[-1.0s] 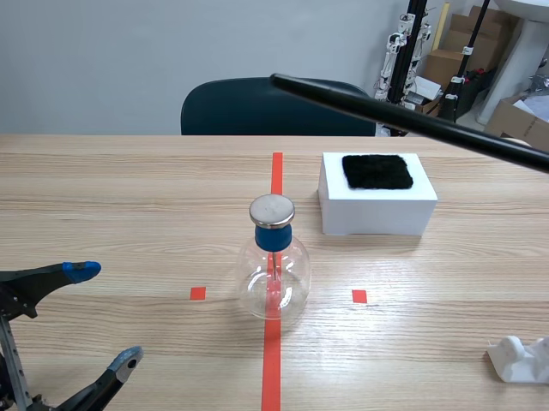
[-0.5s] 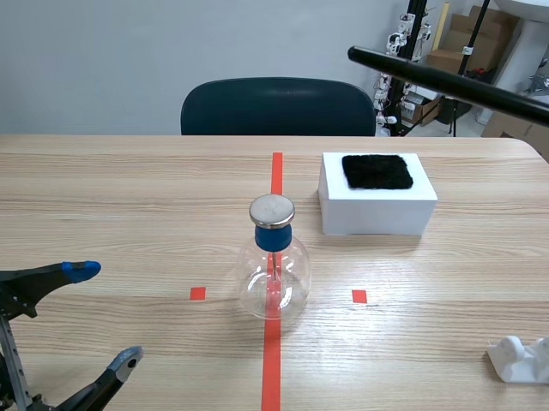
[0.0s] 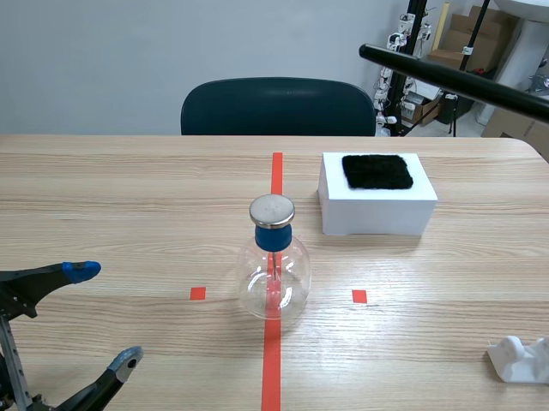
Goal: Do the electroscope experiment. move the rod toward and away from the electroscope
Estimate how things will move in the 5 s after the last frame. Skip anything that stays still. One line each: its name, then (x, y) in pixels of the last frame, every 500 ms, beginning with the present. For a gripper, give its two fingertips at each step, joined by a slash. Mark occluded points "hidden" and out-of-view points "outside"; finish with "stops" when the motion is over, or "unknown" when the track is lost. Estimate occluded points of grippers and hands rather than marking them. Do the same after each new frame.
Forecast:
black rod: (520, 103) (493, 92) (433, 130) (388, 169) (381, 177) hidden hidden hidden hidden hidden hidden
robot's right gripper: outside outside (532, 137)/(537, 124) (486, 177)/(488, 167) (482, 179)/(484, 169) (499, 174)/(503, 163) outside outside outside outside outside

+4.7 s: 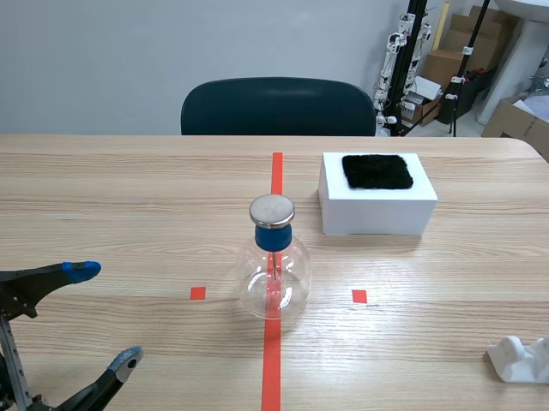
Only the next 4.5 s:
black rod: hidden (499, 74) (494, 88) (488, 105) (486, 111) stops

